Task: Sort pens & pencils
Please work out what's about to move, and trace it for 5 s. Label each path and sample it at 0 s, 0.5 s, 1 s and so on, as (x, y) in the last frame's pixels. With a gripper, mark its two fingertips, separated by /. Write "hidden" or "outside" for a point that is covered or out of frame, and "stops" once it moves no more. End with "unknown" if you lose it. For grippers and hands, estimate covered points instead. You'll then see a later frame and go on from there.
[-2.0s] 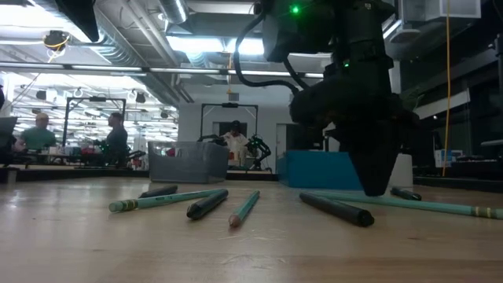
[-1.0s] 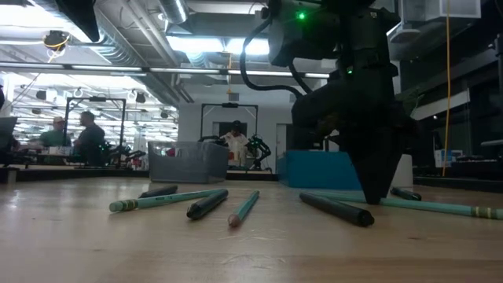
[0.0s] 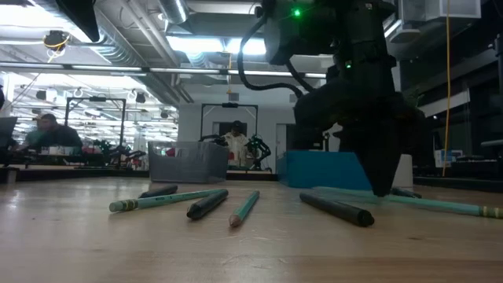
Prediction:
robot's right gripper: (382, 195)/(382, 195) (377, 191)/(377, 191) (373, 193)/(381, 191) (384, 210)/(392, 208) (391, 213)/(392, 212) (390, 205)/(392, 204) (391, 199)/(391, 199) (381, 199)/(384, 198) (376, 199)/(381, 198) (381, 218)/(386, 215) (381, 217)/(383, 216)

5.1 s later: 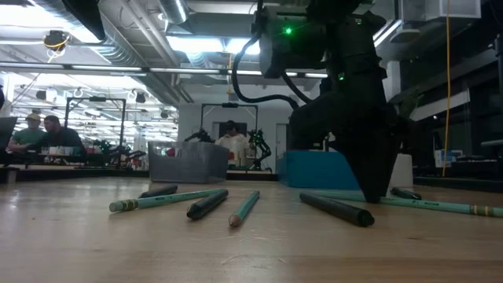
green pencil: (405, 202) (391, 189) (372, 161) (343, 110) (334, 117) (326, 124) (321, 134) (318, 145) (316, 150) hidden hidden
robot's right gripper: (381, 216)/(384, 215) (368, 201)/(370, 200) (352, 156)/(354, 155) (322, 112)/(324, 111) (325, 119)/(326, 118) (316, 126)/(318, 125) (314, 132)/(316, 131) (314, 150)/(316, 149) (309, 152)/(311, 151) (308, 153)/(315, 150) (279, 113)/(289, 114)

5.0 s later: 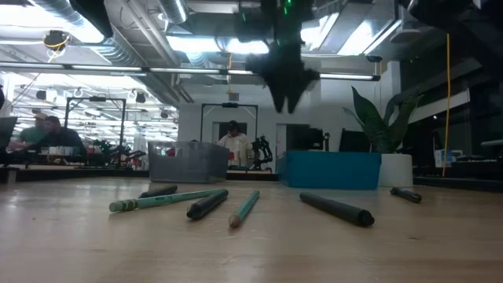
robot's right gripper: (279, 113)/(289, 114) (246, 89)/(265, 99) (226, 110)/(256, 120) (227, 157)/(260, 163) (239, 175)/(272, 178) (243, 193)/(277, 194) (247, 196)/(274, 197) (242, 195)/(269, 197) (242, 211)/(270, 212) (244, 215)/(271, 215) (251, 215)/(263, 216)

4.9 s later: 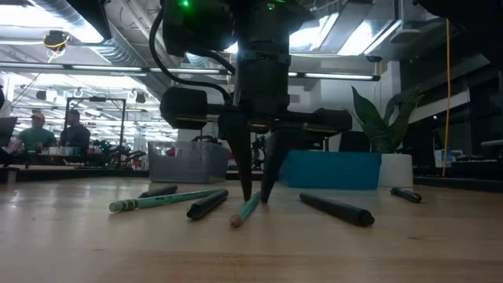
green pencil: (248, 208) (268, 210) (273, 209) (282, 193) (299, 123) (292, 111) (286, 100) (289, 98) (299, 103) (314, 119) (321, 133)
robot's right gripper: (250, 215)/(264, 216) (253, 213)/(259, 213) (254, 203)/(259, 203) (258, 188)/(264, 188) (276, 129)/(281, 128) (269, 126)/(274, 126) (267, 106)/(271, 106) (277, 93)/(280, 94) (290, 104)/(293, 104) (302, 116)/(305, 116) (329, 143)/(332, 142)

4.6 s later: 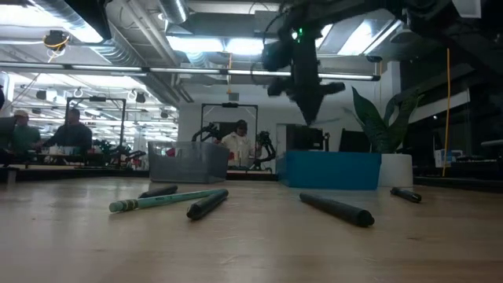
green pencil: (317, 123) (321, 135) (325, 145) hidden hidden hidden hidden hidden hidden hidden hidden
robot's left gripper: (109, 41)/(107, 40) (110, 40)/(107, 39) (109, 40)/(107, 39) (109, 40)/(107, 39) (111, 40)/(109, 39) (110, 40)/(108, 39) (104, 37)/(102, 34) (81, 79)/(76, 76) (82, 92)/(77, 90) (88, 91)/(83, 89) (89, 90)/(84, 89)
robot's right gripper: (308, 124)/(311, 124) (327, 145)/(330, 144) (314, 148)/(316, 147) (312, 148)/(322, 146) (286, 117)/(294, 117) (248, 78)/(260, 83) (186, 52)/(201, 62) (208, 87)/(224, 93) (190, 130)/(208, 136) (190, 139)/(207, 144) (194, 168)/(211, 172)

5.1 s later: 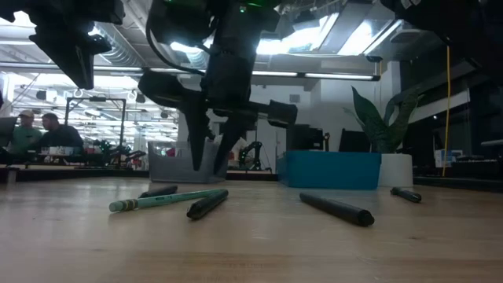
green pencil: (167, 199) (166, 199) (166, 199) (166, 199) (167, 199) (182, 201) (188, 201) (194, 201) stops
robot's right gripper: (196, 168)/(213, 172) (199, 172)/(216, 176) (199, 186)/(216, 189) (195, 196)/(212, 199) (201, 198)/(211, 200) (201, 198)/(204, 199) (197, 191)/(198, 191) (208, 186)/(208, 186) (204, 183)/(207, 184) (197, 181)/(210, 184) (199, 188)/(215, 191)

